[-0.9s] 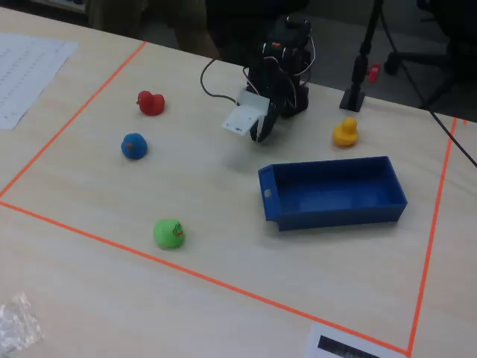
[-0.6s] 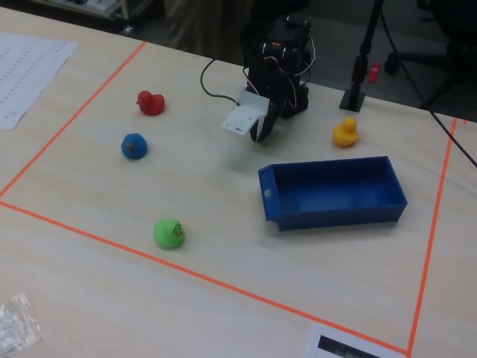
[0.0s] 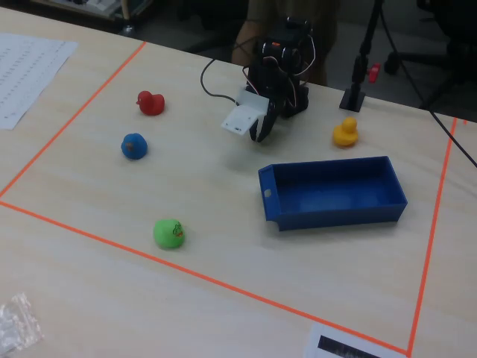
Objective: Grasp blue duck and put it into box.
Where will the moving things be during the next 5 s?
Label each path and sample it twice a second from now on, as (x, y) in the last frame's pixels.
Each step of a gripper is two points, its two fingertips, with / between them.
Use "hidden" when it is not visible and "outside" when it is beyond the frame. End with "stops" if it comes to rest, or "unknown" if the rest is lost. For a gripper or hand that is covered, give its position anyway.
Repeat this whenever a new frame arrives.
blue duck: (134, 146) (134, 146) (134, 146) (134, 146) (134, 146) (177, 145) (250, 143) (322, 140) (345, 190) (353, 195) (353, 195)
black robot gripper: (253, 140)/(259, 142) (251, 140)/(257, 142) (177, 99)/(194, 110) (126, 108)/(145, 131) (121, 126)/(143, 146) (163, 139)/(183, 154) (237, 148)/(252, 158) (310, 157)/(321, 161) (332, 198)/(358, 201) (244, 143)/(253, 145) (246, 140)/(252, 142)

